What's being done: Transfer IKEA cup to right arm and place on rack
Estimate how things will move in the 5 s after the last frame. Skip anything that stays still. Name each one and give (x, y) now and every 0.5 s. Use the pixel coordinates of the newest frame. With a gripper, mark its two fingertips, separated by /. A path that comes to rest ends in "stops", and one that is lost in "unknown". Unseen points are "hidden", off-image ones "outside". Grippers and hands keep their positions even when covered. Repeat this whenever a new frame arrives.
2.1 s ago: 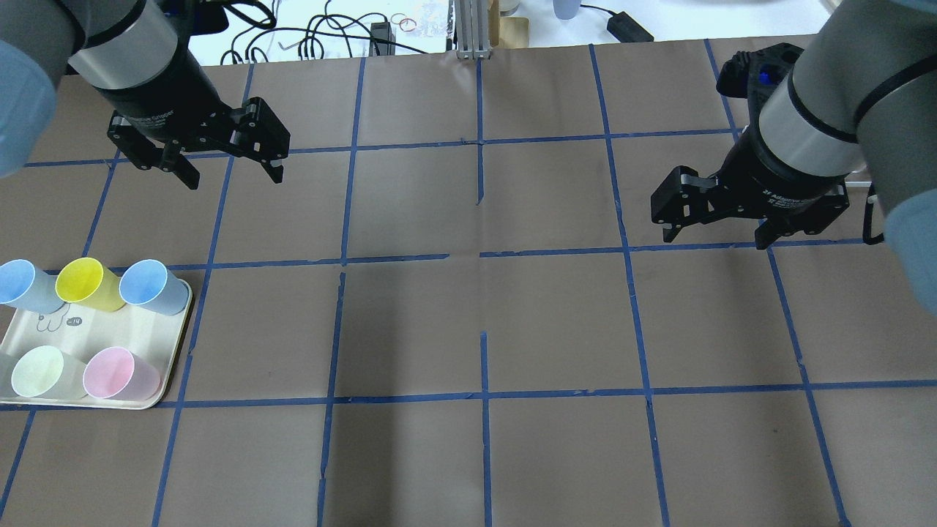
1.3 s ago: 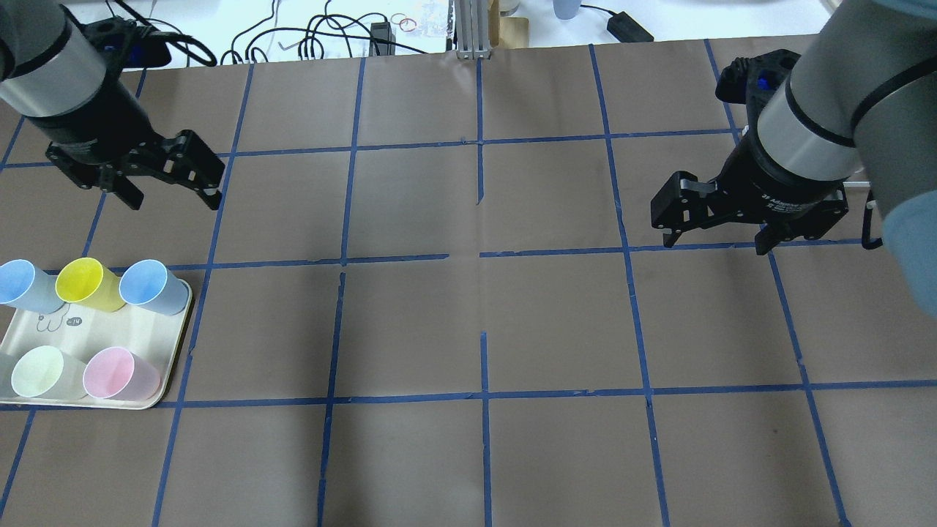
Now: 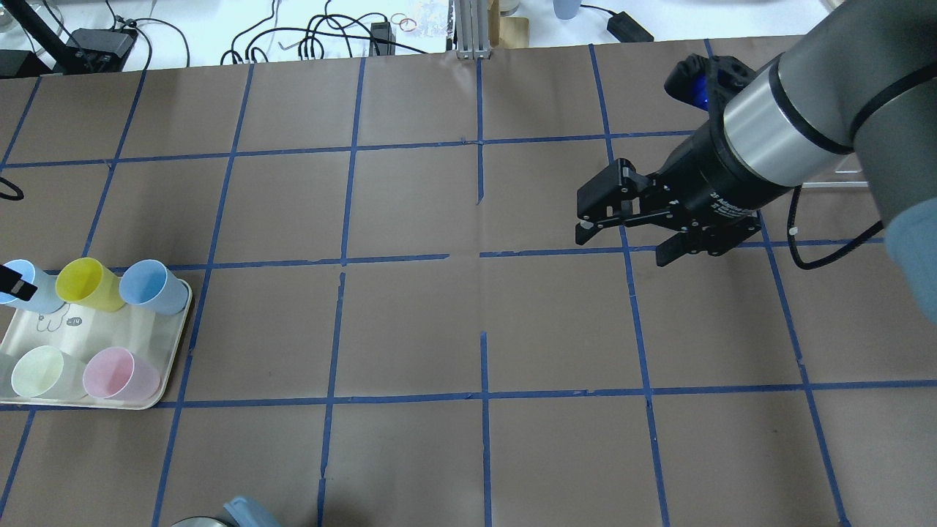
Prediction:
pale white-green cup: (48, 375) (48, 375) (48, 375) (48, 375) (48, 375) (48, 375) (42, 372) (32, 369) (39, 338) (110, 288) (224, 246)
robot's left gripper: outside/(30, 292) outside/(32, 326) (3, 322)/(38, 349) (7, 337)/(36, 365) (15, 341)/(42, 367) (25, 351)/(46, 371) (36, 365)/(38, 366) (25, 359)/(26, 360) (12, 329)/(12, 330) (89, 282)/(89, 283) (212, 243)/(213, 243)
robot's right gripper: (585, 238)/(658, 258) (493, 204)/(551, 247) (463, 176)/(501, 233) (465, 152)/(477, 218) (481, 129)/(480, 199) (482, 129)/(480, 200) (482, 127)/(481, 198) (483, 123)/(481, 195) (482, 122)/(481, 194) (482, 127)/(481, 197) (481, 141)/(483, 203)

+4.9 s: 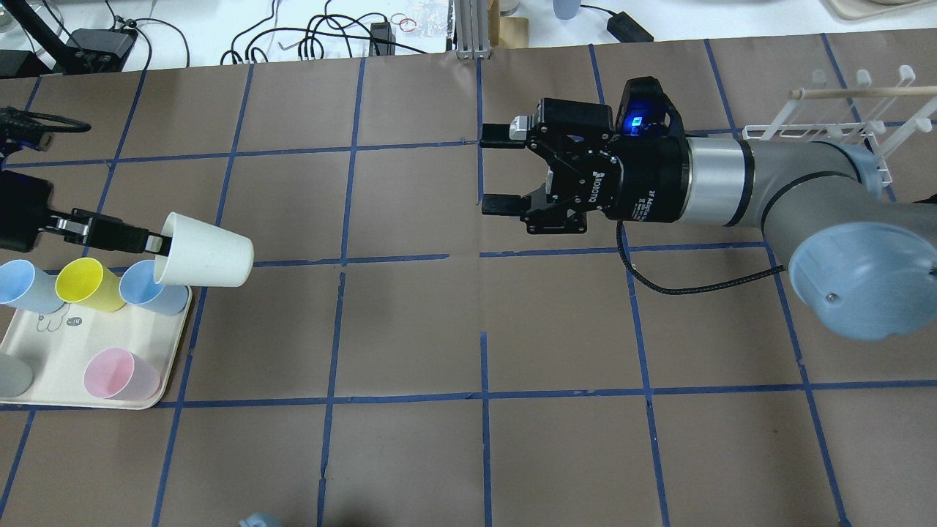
pale white-green cup: (204, 253) (308, 218) (379, 202) (407, 202) (423, 206) (439, 210) (444, 211) (443, 212) (455, 204) (484, 184) (513, 165)
robot's left gripper: (188, 250)/(188, 250) (296, 224)/(296, 224) (373, 216)/(372, 215) (415, 216)/(415, 215) (430, 227)/(429, 226) (433, 229)/(433, 228) (433, 229)/(433, 228) (433, 229)/(433, 228) (433, 230)/(433, 229) (433, 236)/(429, 221) (413, 232)/(401, 192)
robot's right gripper: (481, 139)/(483, 202) (481, 141)/(483, 203) (481, 142)/(484, 204) (483, 144)/(485, 206) (480, 148)/(483, 210) (478, 152)/(481, 216) (475, 165)/(480, 230) (472, 170)/(477, 230) (465, 181)/(470, 226) (467, 176)/(471, 222) (502, 144)/(504, 193)

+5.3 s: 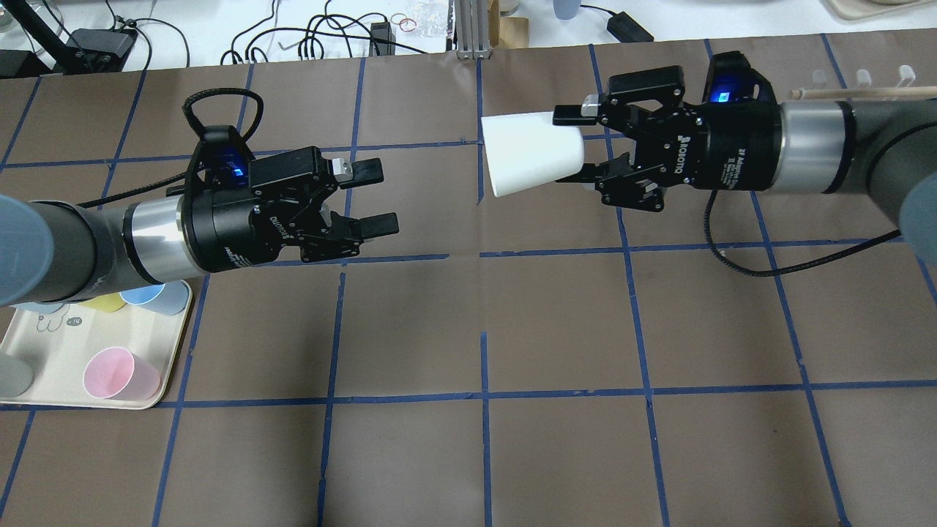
pale white-green cup: (531, 152) (626, 157) (711, 157) (774, 150) (813, 140) (852, 129) (856, 127) (852, 130) (843, 137) (835, 143) (828, 148)
robot's left gripper: (401, 220)/(386, 171) (376, 237)/(365, 189) (367, 250)/(367, 209) (358, 258)/(377, 218) (336, 240)/(382, 218) (252, 200)/(319, 196) (196, 172)/(276, 168) (199, 173)/(278, 169) (208, 177)/(284, 177) stops
robot's right gripper: (552, 121)/(554, 171) (636, 128)/(656, 167) (713, 130)/(751, 142) (771, 132)/(813, 123) (817, 124)/(861, 113) (847, 111)/(892, 102) (856, 108)/(899, 99) (847, 113)/(888, 105) (840, 119)/(880, 111) (831, 127)/(869, 119) (824, 130)/(862, 124)

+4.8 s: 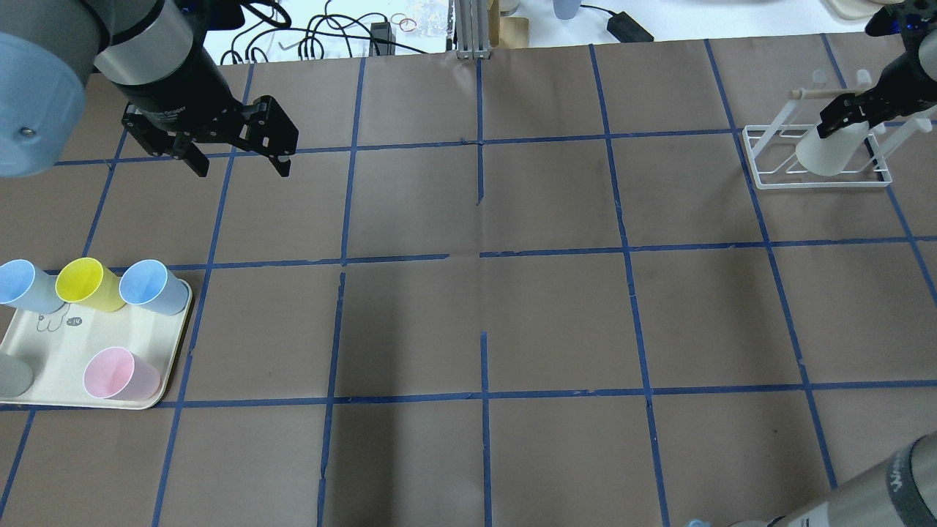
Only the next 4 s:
robot's right gripper: (827, 129)/(865, 123) (823, 132)/(861, 127) (819, 136)/(859, 131) (818, 131)/(875, 124) (809, 132)/(877, 132) (738, 160)/(819, 167) (669, 208)/(753, 214) (666, 231)/(750, 236) (665, 232)/(749, 238)

